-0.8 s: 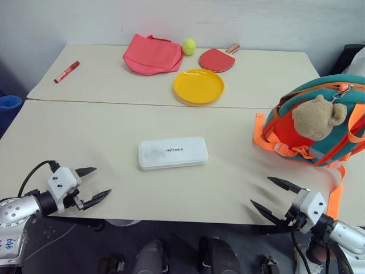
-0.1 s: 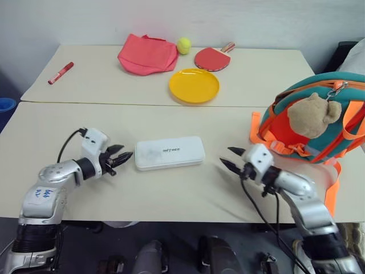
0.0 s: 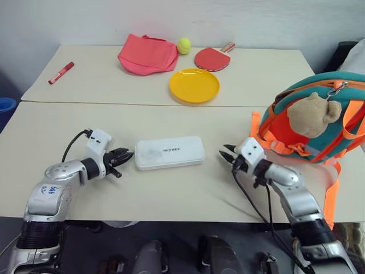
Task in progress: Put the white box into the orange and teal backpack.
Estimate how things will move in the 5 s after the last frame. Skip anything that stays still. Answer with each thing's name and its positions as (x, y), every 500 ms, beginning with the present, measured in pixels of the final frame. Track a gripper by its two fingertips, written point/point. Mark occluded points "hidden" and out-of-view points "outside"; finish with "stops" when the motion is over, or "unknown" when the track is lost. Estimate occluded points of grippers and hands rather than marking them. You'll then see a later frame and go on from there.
white box: (170, 153) (174, 152) (176, 171) (184, 180) (187, 180) (183, 176) (181, 169) (187, 169) (173, 163) (147, 149) (139, 139)
orange and teal backpack: (320, 118) (320, 118) (319, 117) (322, 119) (325, 121) (325, 121) (324, 121) (322, 119) (314, 118) (274, 126) (243, 141)
plush bear keychain: (313, 116) (313, 116) (311, 115) (315, 116) (319, 118) (319, 118) (318, 118) (316, 117) (287, 106) (222, 115) (200, 143)
left gripper: (129, 150)/(134, 153) (139, 150)/(140, 152) (140, 164)/(141, 166) (147, 174)/(147, 176) (147, 166)/(145, 168) (166, 169)/(162, 171) (172, 169)/(168, 172) (173, 175)/(170, 174) (161, 171)/(158, 168) (139, 158)/(137, 155) (132, 148)/(131, 143)
right gripper: (223, 145)/(219, 151) (208, 150)/(208, 152) (214, 175)/(213, 178) (225, 187)/(224, 189) (232, 190)/(231, 191) (222, 182)/(222, 184) (251, 186)/(244, 193) (321, 159)/(299, 173) (307, 131)/(284, 142) (240, 144)/(223, 157) (225, 163)/(214, 181)

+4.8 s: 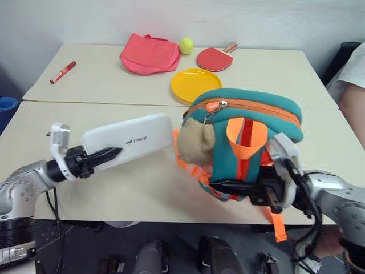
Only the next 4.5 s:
white box: (128, 140) (155, 136) (185, 131) (233, 129) hidden hidden hidden hidden hidden hidden
orange and teal backpack: (241, 141) (246, 140) (250, 140) (251, 143) (245, 141) (250, 141) (248, 142) (245, 141) (241, 138) (246, 134)
plush bear keychain: (196, 142) (208, 145) (220, 148) (217, 153) (206, 154) (216, 149) (212, 145) (173, 124) (173, 150) (172, 142)
left gripper: (123, 149)/(121, 146) (147, 145)/(145, 138) (175, 142)/(174, 131) (212, 145)/(217, 127) (194, 154)/(205, 123) (197, 158)/(203, 119) (202, 155)/(205, 133) (163, 126)/(163, 116) (164, 154)/(163, 145) (144, 167)/(137, 144)
right gripper: (221, 165)/(209, 184) (233, 159)/(222, 177) (244, 155)/(234, 172) (240, 157)/(230, 175) (233, 155)/(223, 171) (234, 154)/(224, 171) (235, 155)/(226, 172) (241, 155)/(231, 170) (245, 149)/(232, 162) (266, 156)/(246, 170)

